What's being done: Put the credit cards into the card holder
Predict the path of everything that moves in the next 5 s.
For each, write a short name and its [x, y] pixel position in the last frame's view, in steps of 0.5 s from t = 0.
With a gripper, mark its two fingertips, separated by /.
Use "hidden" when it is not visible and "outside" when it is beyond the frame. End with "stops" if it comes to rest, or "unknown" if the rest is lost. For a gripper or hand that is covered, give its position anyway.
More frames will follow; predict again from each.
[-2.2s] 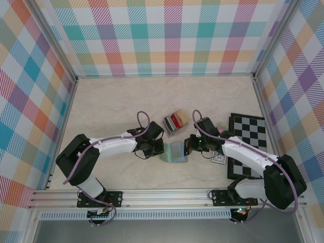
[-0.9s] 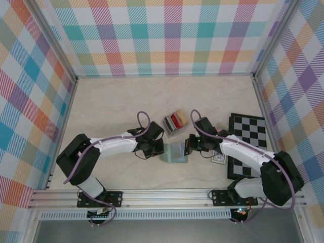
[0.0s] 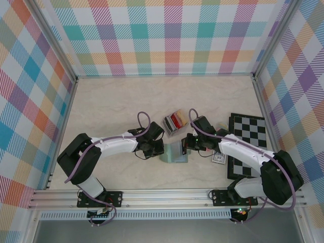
black credit card: [184, 146] [176, 146] [174, 148] [172, 150] [174, 149] [173, 151] [172, 151] [172, 151] [172, 151] [170, 151] [168, 152]
robot's left gripper: [161, 152]/[161, 152] [161, 153]/[161, 153] [157, 153]/[161, 151] [152, 152]/[160, 150] [154, 154]/[159, 153] stops
robot's right gripper: [185, 144]/[185, 144] [177, 144]/[177, 144] [175, 148]/[175, 149] [175, 149]/[175, 149] [176, 147]/[176, 147] [175, 149]/[175, 149] [175, 148]/[175, 148] [174, 150]/[174, 150] [172, 150]/[173, 150] stops

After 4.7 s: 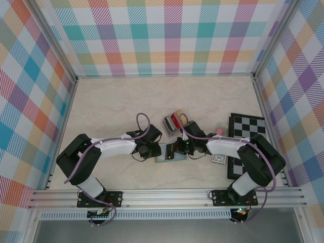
black credit card: [170, 151] [167, 152] [167, 152] [164, 153] stops
robot's left gripper: [154, 154]/[158, 153] [154, 154]/[158, 153] [154, 154]/[158, 153] [154, 154]/[158, 153] [154, 154]/[159, 153] [154, 154]/[159, 153] [154, 154]/[158, 153] [154, 154]/[158, 153] [154, 154]/[158, 153] [153, 153]/[159, 152] [153, 140]/[162, 138]
robot's right gripper: [173, 150]/[173, 150] [169, 150]/[169, 150] [169, 151]/[172, 152] [166, 151]/[166, 151] [167, 152]/[169, 152] [166, 152]/[168, 152] [177, 151]/[180, 151] [191, 153]/[194, 154] [191, 151]/[193, 151] [190, 140]/[194, 141] [188, 129]/[193, 130]

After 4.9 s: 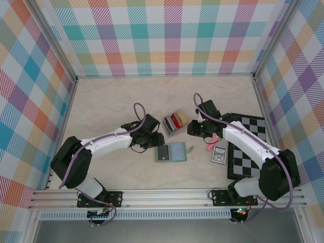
robot's left gripper: [153, 144]/[161, 142] [158, 128]/[166, 125] [160, 127]/[166, 123] [162, 126]/[167, 124] [163, 126]/[167, 124] [163, 126]/[167, 124] [164, 125]/[167, 123] [164, 125]/[167, 123] [164, 125]/[167, 123] [162, 126]/[168, 122] [161, 120]/[167, 113]
robot's right gripper: [189, 131]/[194, 132] [182, 122]/[187, 122] [177, 121]/[181, 120] [175, 120]/[179, 119] [176, 121]/[181, 119] [178, 120]/[181, 118] [179, 119]/[181, 118] [179, 118]/[181, 117] [179, 116]/[179, 116] [181, 115]/[181, 115] [183, 115]/[184, 115]

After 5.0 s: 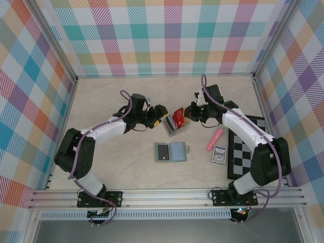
red credit card: [178, 116] [176, 116] [174, 115] [173, 117] [172, 119] [174, 117] [176, 114] [177, 113] [179, 114] [178, 118] [178, 120]
robot's left gripper: [161, 120]/[167, 113] [170, 114]/[173, 110] [171, 113]/[171, 113] [171, 115]/[171, 115] [168, 120]/[168, 120] [169, 117]/[169, 117] [174, 114]/[174, 114] [170, 120]/[173, 115] [155, 131]/[162, 125] stops
robot's right gripper: [183, 115]/[183, 115] [180, 114]/[180, 114] [181, 116]/[181, 116] [178, 115]/[180, 117] [179, 117]/[181, 118] [177, 118]/[181, 120] [177, 115]/[180, 116] [179, 112]/[179, 112] [179, 116]/[179, 116] [177, 118]/[178, 118] [177, 120]/[181, 118]

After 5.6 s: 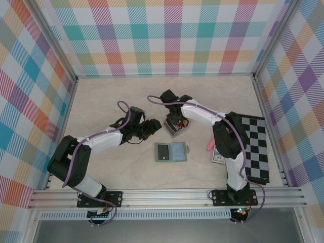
red credit card: [178, 121] [180, 120] [181, 119] [183, 116] [179, 116] [174, 116] [172, 117] [170, 123] [168, 143] [169, 149] [167, 150]
clear box of cards: [177, 124] [179, 123] [181, 121] [184, 119] stops
robot's left gripper: [153, 132]/[160, 127] [153, 132]/[160, 127] [153, 132]/[160, 127] [154, 131]/[160, 126] [163, 117]/[167, 111] [164, 117]/[168, 112] [167, 116]/[168, 114] [166, 119]/[166, 119] [165, 142]/[165, 142] [166, 147]/[166, 147] [164, 149]/[164, 149]
robot's right gripper: [177, 120]/[182, 116] [181, 116]/[183, 114] [182, 113]/[182, 113] [182, 111]/[182, 111] [178, 113]/[178, 113] [176, 114]/[176, 114] [176, 113]/[176, 113] [178, 118]/[181, 121] [174, 144]/[177, 145] [181, 151]/[183, 151] [181, 151]/[184, 151]

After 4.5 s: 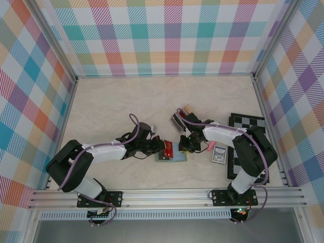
red credit card: [169, 149] [167, 150] [169, 150] [171, 151] [174, 151] [175, 150] [180, 151] [176, 150] [177, 150] stops
robot's left gripper: [166, 147]/[166, 147] [164, 149]/[164, 149] [166, 149]/[166, 149] [167, 151]/[167, 151] [172, 150]/[173, 149] [170, 151]/[174, 150] [175, 151]/[180, 150] [171, 150]/[178, 149] [171, 149]/[179, 148] [173, 148]/[181, 147] [159, 130]/[167, 126]
robot's right gripper: [181, 151]/[183, 151] [181, 151]/[184, 151] [181, 151]/[184, 151] [181, 151]/[184, 151] [181, 150]/[184, 151] [184, 149]/[187, 149] [184, 150]/[187, 150] [190, 139]/[195, 141] [190, 138]/[195, 140] [191, 140]/[196, 141] [192, 106]/[202, 110]

